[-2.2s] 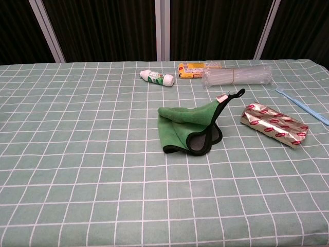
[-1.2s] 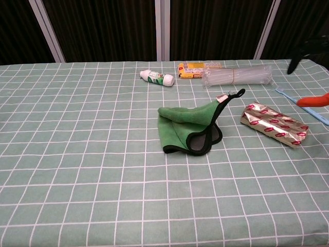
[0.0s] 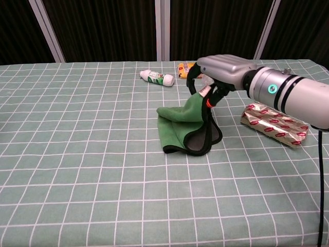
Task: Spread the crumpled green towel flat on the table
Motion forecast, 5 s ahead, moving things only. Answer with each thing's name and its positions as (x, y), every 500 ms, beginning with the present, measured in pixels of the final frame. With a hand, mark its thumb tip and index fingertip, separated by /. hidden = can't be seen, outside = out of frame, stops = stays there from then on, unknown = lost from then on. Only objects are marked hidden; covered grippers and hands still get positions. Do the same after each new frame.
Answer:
green towel with black trim: (189, 125) (179, 110) (160, 84) (157, 66) (138, 70) (133, 71) (130, 70) (126, 70) (124, 65) (124, 59) (124, 69)
left robot hand: outside outside (70, 80)/(78, 46) (78, 84)/(83, 55) (87, 81)/(89, 64) (112, 89)/(108, 70) (118, 92)/(115, 78) (104, 89)/(105, 79) (82, 69)/(83, 59) (60, 46)/(61, 36) (54, 64)/(49, 55)
right robot hand: (205, 103)/(194, 95) (180, 69)/(171, 60) (163, 34)/(158, 21) (152, 15)/(147, 5) (125, 19)/(120, 8) (122, 21)/(117, 11) (120, 18)/(117, 8) (126, 19)/(125, 7) (144, 12)/(141, 2) (152, 14)/(151, 4) (157, 39)/(158, 26)

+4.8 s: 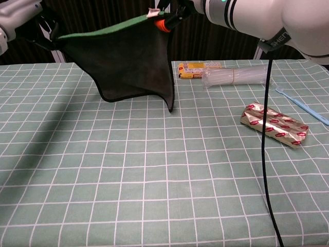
green towel with black trim: (126, 58) (121, 93) (121, 120) (126, 137) (127, 155) (127, 155) (127, 155) (127, 155) (128, 156) (131, 158) (131, 158)
left robot hand: (58, 47)/(54, 39) (47, 96)/(39, 88) (43, 131)/(31, 125) (46, 157)/(60, 130) (56, 163)/(82, 114) (56, 128)/(74, 95) (60, 93)/(72, 102) (79, 101)/(86, 109) (98, 110)/(103, 116) (109, 122)/(119, 131) (109, 132)/(120, 145)
right robot hand: (155, 23)/(159, 10) (160, 70)/(157, 58) (166, 106)/(160, 93) (164, 123)/(165, 110) (170, 112)/(171, 92) (193, 69)/(195, 51) (209, 42)/(211, 26) (217, 37)/(218, 25) (222, 38)/(222, 27) (226, 38)/(225, 27) (227, 36)/(227, 26)

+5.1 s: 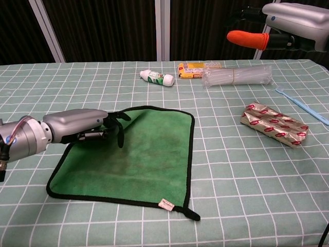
left robot hand: (108, 134)/(121, 147) (121, 139)/(128, 157) (96, 100)/(106, 110) (102, 99)/(108, 104) (117, 100)/(122, 103) (126, 102)/(129, 104) (126, 110)/(128, 110) (130, 120)/(130, 122) (113, 107)/(115, 107) (81, 74)/(84, 69) outside
right robot hand: (227, 36)/(227, 26) (230, 35)/(231, 25) (231, 33)/(232, 20) (230, 32)/(232, 18) (233, 31)/(235, 18) (235, 31)/(236, 17) (236, 31)/(237, 16) (238, 29)/(241, 13) (239, 26)/(241, 11) (264, 31)/(267, 10) outside

